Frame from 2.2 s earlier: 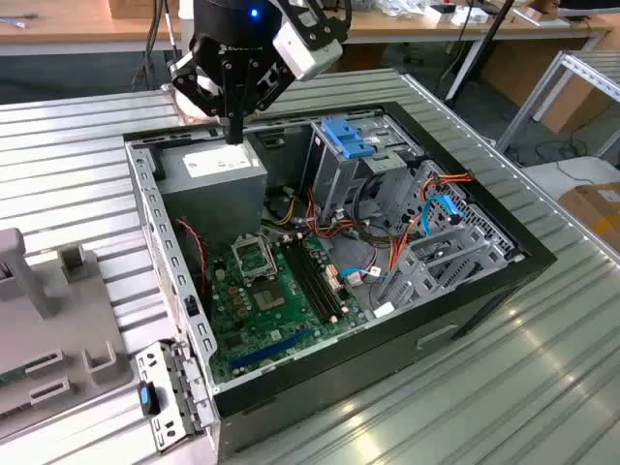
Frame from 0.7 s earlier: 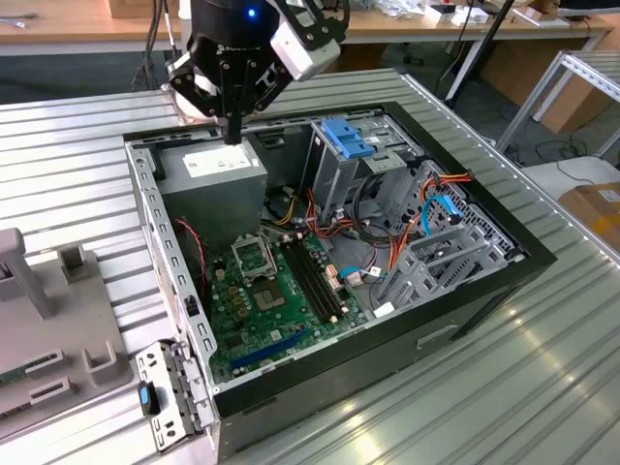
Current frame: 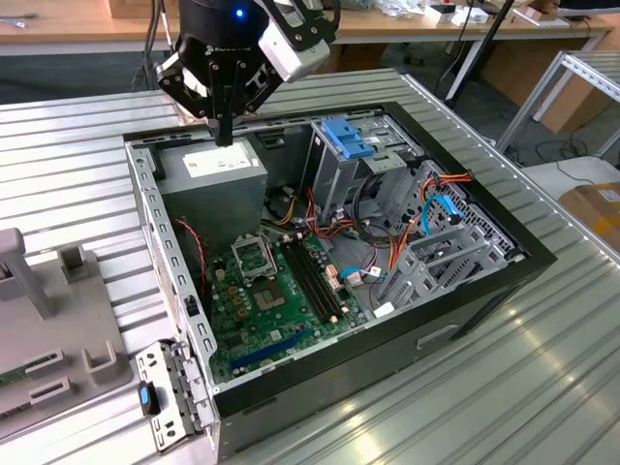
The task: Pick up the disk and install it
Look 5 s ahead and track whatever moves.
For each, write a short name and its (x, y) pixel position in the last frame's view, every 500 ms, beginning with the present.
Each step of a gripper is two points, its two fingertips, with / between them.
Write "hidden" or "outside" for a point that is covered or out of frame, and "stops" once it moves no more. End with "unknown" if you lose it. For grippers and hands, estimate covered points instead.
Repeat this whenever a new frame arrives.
gripper: (225, 142)/(224, 142) (224, 142)/(224, 142) (216, 144)/(216, 144) (203, 146)/(202, 146) (191, 148)/(190, 148) (176, 151)/(175, 151) (166, 153)/(166, 153) (150, 155)/(150, 155) (133, 158)/(133, 158) (115, 162)/(114, 162) (101, 164)/(101, 164)

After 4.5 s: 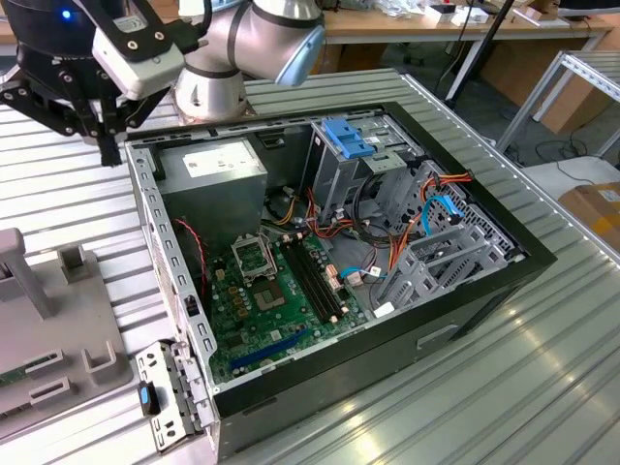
gripper: (115, 162)/(114, 162) (101, 164)/(101, 164) (84, 167)/(83, 167) (60, 172)/(60, 172) (29, 177)/(29, 177) (12, 180)/(11, 181) outside outside outside outside outside

